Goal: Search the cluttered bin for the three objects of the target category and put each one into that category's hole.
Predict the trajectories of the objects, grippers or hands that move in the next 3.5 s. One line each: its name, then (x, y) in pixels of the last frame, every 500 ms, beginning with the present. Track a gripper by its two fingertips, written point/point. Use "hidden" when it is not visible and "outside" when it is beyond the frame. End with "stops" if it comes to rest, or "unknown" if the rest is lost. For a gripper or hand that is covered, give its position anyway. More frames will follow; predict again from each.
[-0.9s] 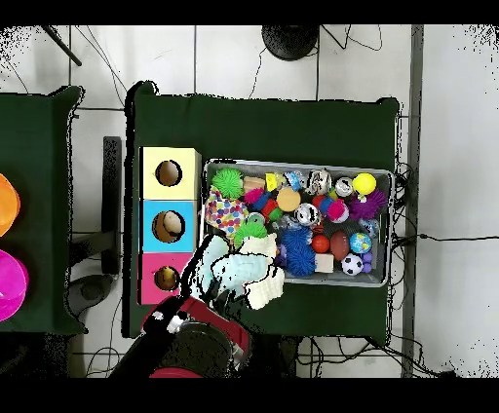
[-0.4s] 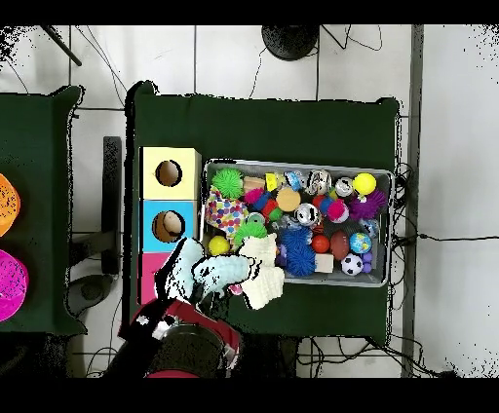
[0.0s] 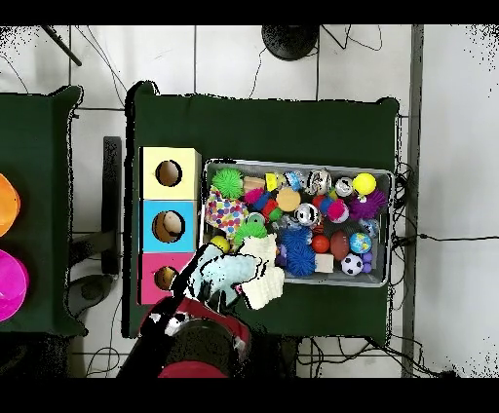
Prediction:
light blue cloth: (218, 273) (228, 262) (235, 258) (236, 250) (237, 242) (237, 243) (235, 245) (228, 231)
gripper: (219, 286)/(219, 286) (231, 275)/(231, 275) (240, 274)/(240, 274) (238, 263)/(238, 263) (240, 251)/(240, 251) (240, 253)/(240, 253) (239, 256)/(239, 256) (228, 248)/(247, 253)

